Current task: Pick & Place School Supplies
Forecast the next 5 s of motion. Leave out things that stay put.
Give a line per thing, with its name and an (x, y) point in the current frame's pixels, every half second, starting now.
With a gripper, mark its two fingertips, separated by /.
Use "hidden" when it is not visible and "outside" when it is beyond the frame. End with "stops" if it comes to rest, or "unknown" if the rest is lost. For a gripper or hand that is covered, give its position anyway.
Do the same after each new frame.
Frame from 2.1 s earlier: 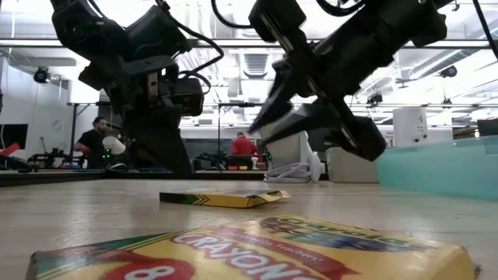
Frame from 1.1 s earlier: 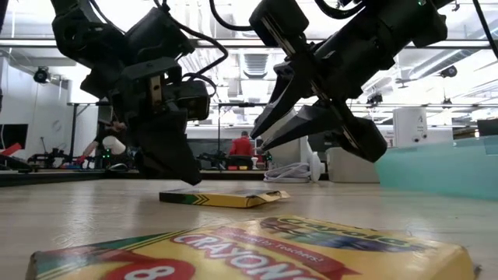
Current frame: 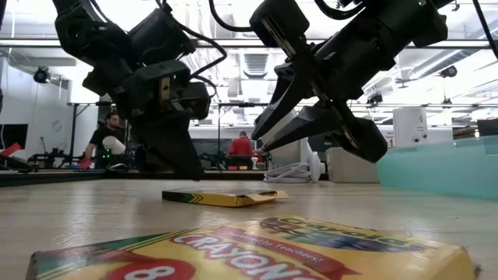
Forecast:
robot's left gripper: (199, 176)/(199, 174) (191, 178)/(191, 175) (191, 180)/(191, 178) (191, 180)/(191, 178) (190, 181)/(190, 179) (193, 181)/(193, 179) (189, 184)/(190, 182) (192, 186)/(192, 183) (191, 188)/(191, 186) (188, 189)/(188, 187) (182, 192)/(182, 190)
robot's right gripper: (255, 137)/(263, 146) (255, 137)/(263, 146) (255, 137)/(262, 145) (262, 144)/(270, 153) (257, 142)/(275, 162) (252, 137)/(277, 164) (252, 137)/(277, 164) (252, 137)/(277, 164) (253, 136)/(277, 164) (255, 137)/(282, 167) (273, 160)/(303, 186)

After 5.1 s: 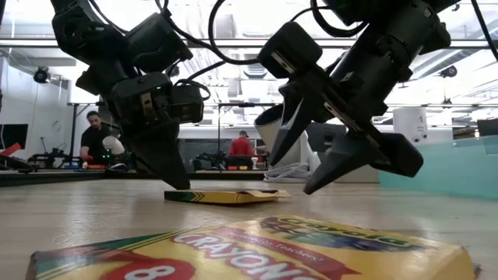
robot's left gripper: (182, 192)/(182, 190) (179, 196)/(179, 194) (188, 183)/(188, 181) (191, 179)/(191, 177) (192, 178)/(192, 176) (191, 187)/(190, 185) (187, 190)/(186, 189) (185, 192)/(184, 190) stops
robot's right gripper: (273, 162)/(303, 188) (259, 152)/(289, 179) (257, 150)/(286, 177) (256, 150)/(285, 176) (256, 150)/(284, 176) (256, 150)/(284, 176) (257, 150)/(286, 177) (261, 162)/(291, 187) (235, 179)/(267, 211) (239, 187)/(262, 210) (240, 186)/(253, 199)

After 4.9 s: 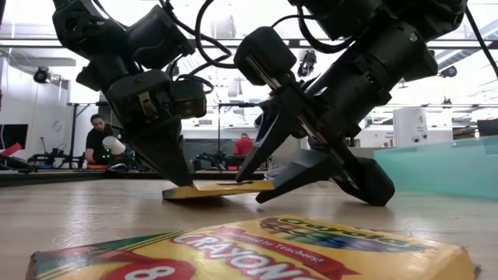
yellow and green crayon box: (218, 190) (215, 194) (215, 194) (212, 188) (210, 179) (230, 146) (265, 96) (328, 92) (392, 101) (433, 120) (460, 142)
robot's left gripper: (184, 194)/(183, 192) (184, 194)/(183, 193) (187, 191)/(187, 190) (197, 151)/(196, 149) (205, 89)/(203, 86) outside outside outside outside outside outside
robot's right gripper: (239, 186)/(255, 202) (243, 190)/(246, 193) (244, 191)/(245, 192) (242, 179)/(243, 180) (242, 165)/(243, 166) (240, 149)/(241, 149) (288, 81)/(288, 81) (363, 65)/(363, 66) (419, 86)/(420, 87) (469, 99)/(470, 99) (487, 129)/(488, 129)

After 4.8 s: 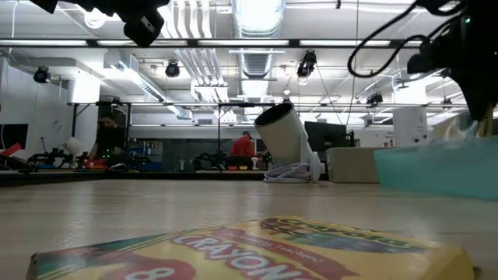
yellow and green crayon box: (455, 134) (467, 154) (472, 162) (479, 166) (479, 166) (479, 166) (479, 166) (476, 156) (476, 164) (476, 168) hidden
robot's right gripper: (482, 119)/(483, 119) (485, 142)/(486, 142) outside outside outside outside outside (493, 148)/(496, 147) (480, 149)/outside (470, 150)/outside (438, 147)/(454, 148)

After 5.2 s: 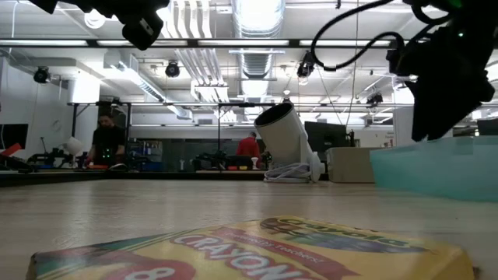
robot's right gripper: (415, 139)/(430, 141) (403, 101)/(415, 110) (459, 62)/(472, 85) outside outside outside outside outside outside outside outside

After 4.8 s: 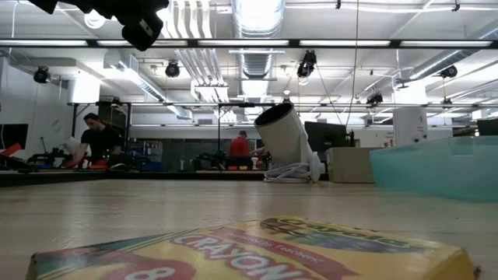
yellow and green crayon box: hidden hidden hidden hidden hidden hidden hidden (489, 88) (474, 62) (472, 116) (473, 135)
robot's right gripper: outside outside outside outside outside outside outside outside (484, 36)/(484, 36) (481, 93)/(481, 93) (474, 108)/(474, 108)

